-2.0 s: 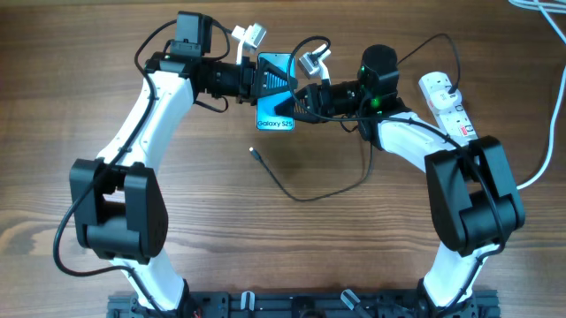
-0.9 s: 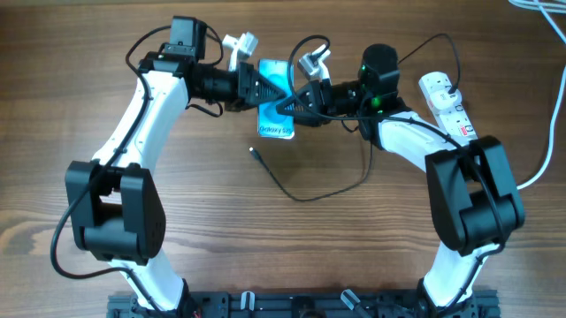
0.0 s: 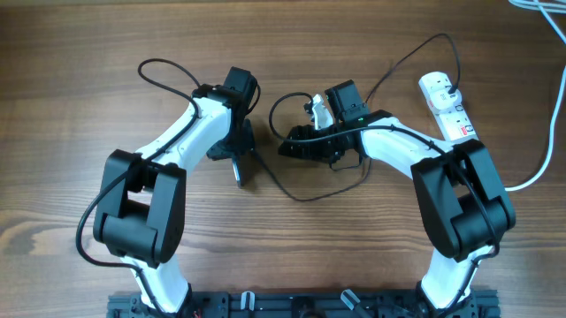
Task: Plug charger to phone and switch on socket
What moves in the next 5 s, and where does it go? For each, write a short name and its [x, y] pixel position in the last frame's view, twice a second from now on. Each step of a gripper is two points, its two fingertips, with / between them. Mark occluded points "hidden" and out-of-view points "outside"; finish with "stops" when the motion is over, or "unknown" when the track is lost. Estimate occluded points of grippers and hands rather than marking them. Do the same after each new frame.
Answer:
blue Galaxy S25 phone: [236, 161] [238, 159] [249, 134] [234, 119] [198, 119] [190, 121] [190, 122] [176, 117] [172, 116] stops
robot's left gripper: [231, 153]/[233, 153] [233, 154]/[234, 153] [252, 120]/[252, 119] [263, 117]/[263, 117] [195, 112]/[195, 112] [196, 115]/[196, 115] [197, 116]/[196, 116] [177, 109]/[177, 109] stops
robot's right gripper: [281, 151]/[303, 155] [281, 151]/[303, 155] [281, 151]/[303, 155] [280, 150]/[304, 154] [277, 163]/[302, 153] [275, 194]/[285, 184] [283, 194]/[296, 180] [269, 176]/[278, 164] [302, 203]/[304, 200] [273, 184]/[282, 172] [278, 179]/[279, 178]

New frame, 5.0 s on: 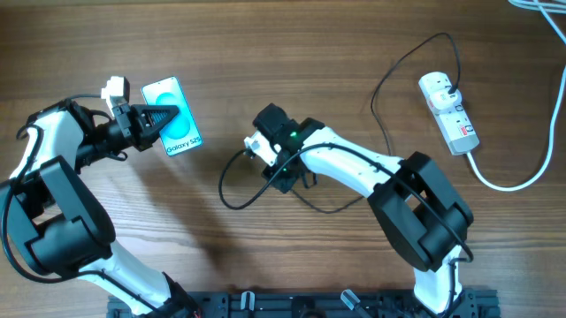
blue Galaxy S25 phone: [172, 116] [189, 117] [189, 118] [189, 118] [190, 120] [190, 122] stops
robot's left gripper: [178, 110]/[178, 109] [195, 111]/[195, 111] [195, 112]/[195, 111] [195, 112]/[195, 111] [195, 112]/[195, 111] [197, 116]/[197, 116] stops
robot's right gripper: [278, 179]/[279, 178] [288, 189]/[289, 188] [270, 199]/[294, 177] [270, 199]/[294, 177] [270, 198]/[294, 176] [272, 194]/[296, 171] [276, 192]/[298, 172] [280, 194]/[297, 179] [283, 201]/[298, 185] [287, 188]/[293, 182] [290, 190]/[290, 190]

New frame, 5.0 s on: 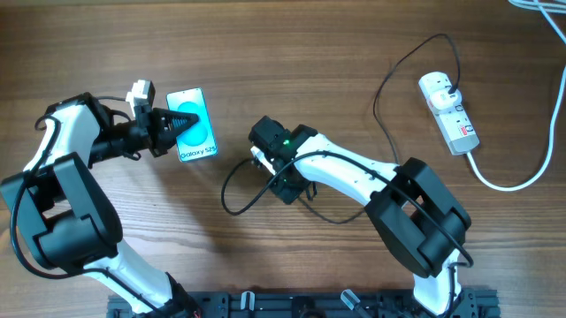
blue Galaxy S25 phone: [192, 125] [183, 119] [180, 113] [185, 108] [204, 95] [206, 88] [208, 82] [208, 77] [217, 68] [216, 57] [226, 57]
black charger cable plug: hidden hidden [216, 168] [217, 172] [218, 172] [217, 161] [215, 150] [218, 133] [219, 122] [226, 116] [227, 116]
robot's left gripper: [198, 119]/[198, 118] [188, 111]/[187, 110] [185, 109]/[184, 108] [176, 110]/[176, 109] [211, 89]/[211, 88] [213, 84]/[213, 83] [217, 78]/[217, 78] [216, 72]/[215, 72] [221, 61]/[221, 60] [224, 52]/[224, 51] [236, 54]/[236, 53]
robot's right gripper: [290, 190]/[290, 190] [234, 194]/[234, 194] [217, 170]/[217, 170] [227, 191]/[227, 191] [220, 180]/[220, 180] [222, 160]/[222, 160] [216, 151]/[216, 151] [221, 139]/[222, 139] [219, 133]/[220, 132] [229, 123]/[229, 122] [228, 128]/[229, 128]

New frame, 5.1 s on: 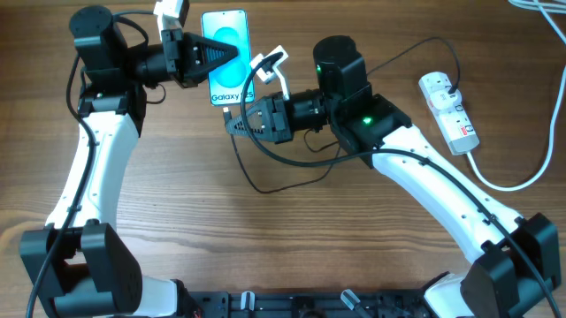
blue Galaxy S25 phone: [227, 57] [226, 52] [225, 51] [225, 51] [225, 51] [225, 50] [225, 49] stops
black charger cable plug: [227, 117] [231, 112] [233, 112] [236, 109] stops
robot's left gripper: [236, 54]/[236, 53] [234, 47]/[234, 47] [234, 47]/[234, 47] [234, 47]/[234, 46] [234, 47]/[234, 46] [234, 46]/[234, 45] stops
robot's right gripper: [229, 127]/[229, 127] [232, 123]/[233, 123] [233, 125]/[233, 125] [237, 121]/[238, 121] [237, 121]/[237, 121] [236, 118]/[236, 118] [236, 118]/[237, 118] [235, 115]/[236, 115] [237, 109]/[237, 109] [236, 117]/[236, 117] [235, 118]/[235, 118]

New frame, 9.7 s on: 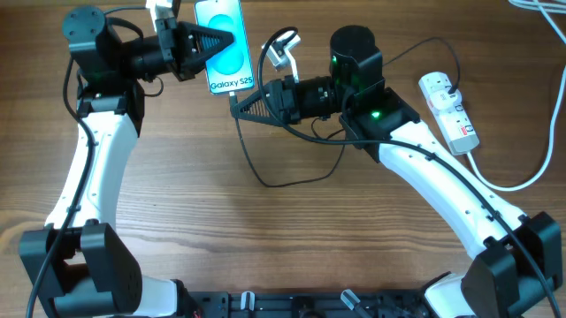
robot's left gripper: [232, 41]/[232, 40] [232, 40]/[232, 40] [232, 40]/[232, 40] [232, 40]/[232, 40] [232, 41]/[232, 41] [232, 41]/[232, 41] [232, 41]/[232, 40] [232, 41]/[232, 40] [232, 42]/[231, 42] [232, 37]/[232, 36] [246, 52]/[246, 51]
robot's right gripper: [234, 112]/[234, 112] [237, 111]/[237, 111] [237, 112]/[237, 112] [238, 117]/[238, 117] [237, 113]/[237, 113] [236, 113]/[236, 113] [235, 112]/[235, 112] [234, 111]/[234, 111] [234, 110]/[235, 110] [234, 102]/[234, 102] [244, 71]/[255, 72]

